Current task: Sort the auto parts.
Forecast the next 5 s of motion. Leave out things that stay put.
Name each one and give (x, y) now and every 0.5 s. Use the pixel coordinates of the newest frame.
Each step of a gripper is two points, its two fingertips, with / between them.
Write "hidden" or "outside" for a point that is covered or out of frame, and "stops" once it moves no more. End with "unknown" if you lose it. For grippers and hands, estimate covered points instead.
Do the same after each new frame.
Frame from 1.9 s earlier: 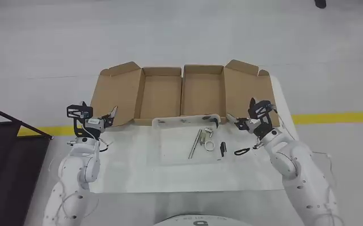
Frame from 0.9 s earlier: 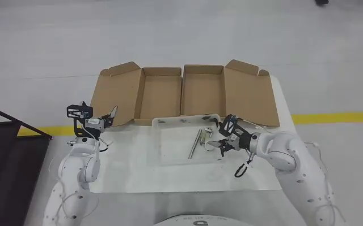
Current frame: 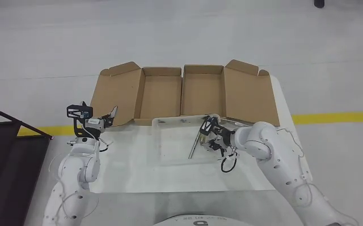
small brass sensor part: (202, 138) (202, 138) (201, 138) (201, 138) (201, 138) (201, 138) (201, 138) (199, 135) (194, 128) (211, 124) (228, 120)
robot's right gripper: (202, 148)/(211, 129) (200, 147)/(210, 128) (199, 145)/(206, 133) (201, 135)/(201, 135) (199, 146)/(207, 130) (198, 146)/(207, 128) (196, 144)/(202, 132) (192, 138)/(197, 130) (189, 131)/(192, 126) (197, 122)/(196, 118) (219, 114)/(207, 115)

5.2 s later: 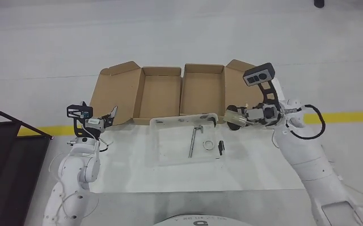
small brass sensor part: (234, 119) (229, 101) (216, 94) (220, 82) (219, 91) (215, 96) (212, 104) stops
robot's right gripper: (247, 114)/(229, 117) (249, 106)/(230, 108) (220, 96)/(210, 92) (223, 83)/(223, 79) (215, 90)/(220, 89) (211, 94)/(217, 91) (206, 94)/(221, 86) (212, 112)/(212, 98) (209, 135)/(212, 113) (203, 142)/(207, 121) (199, 136)/(203, 126)

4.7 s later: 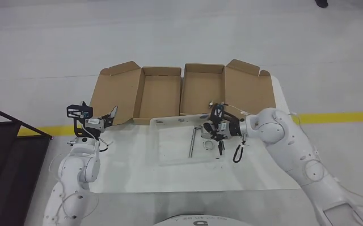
silver metal ring: (208, 145) (208, 145) (209, 141) (209, 141) (210, 141) (211, 143) (210, 144) (208, 144) (205, 137) (201, 125) (196, 116)
robot's right gripper: (201, 138)/(204, 127) (198, 134)/(203, 123) (196, 133)/(201, 122) (195, 137)/(199, 127) (204, 140)/(207, 129) (206, 144)/(209, 134) (205, 142)/(207, 134) (207, 144)/(209, 138) (203, 138)/(203, 138) (193, 121)/(194, 121) (200, 111)/(200, 111)

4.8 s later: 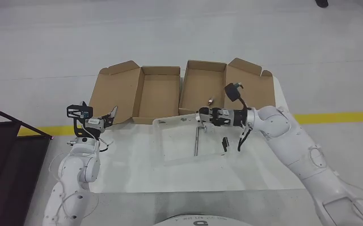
silver metal ring: (199, 118) (191, 114) (182, 111) (176, 116) (188, 118) (213, 103) (220, 79) (217, 86) (214, 90) (201, 102) (201, 102)
robot's right gripper: (197, 115)/(197, 115) (202, 110)/(202, 109) (187, 104)/(187, 104) (174, 108)/(175, 107) (179, 117)/(179, 116) (211, 105)/(210, 105) (213, 76)/(213, 76) (217, 85)/(218, 85) (213, 90)/(216, 90) (198, 91)/(206, 90) (199, 116)/(201, 104)

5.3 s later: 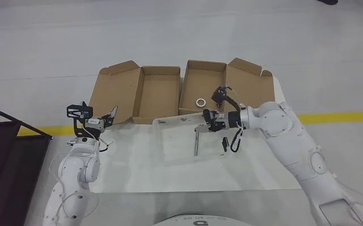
small silver bolt: (202, 128) (202, 127) (202, 127) (202, 126) (200, 125) (198, 125) (196, 125) (192, 125) (190, 126) (187, 126) (184, 126)
robot's right gripper: (196, 132)/(203, 115) (200, 139)/(210, 125) (200, 132)/(207, 124) (199, 130)/(208, 122) (195, 131)/(204, 124) (193, 128)/(202, 121) (192, 129)/(201, 122) (190, 131)/(197, 125) (193, 128)/(196, 125) (192, 126)/(192, 126) (196, 122)/(196, 122)

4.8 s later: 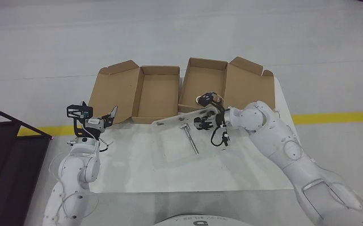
robot's right gripper: (193, 125)/(193, 125) (190, 125)/(195, 121) (184, 128)/(190, 122) (182, 133)/(189, 128) (184, 132)/(186, 130) (185, 128)/(187, 126) (182, 129)/(187, 124) (181, 128)/(188, 122) (180, 133)/(186, 127) (182, 133)/(188, 127) (188, 138)/(194, 132)

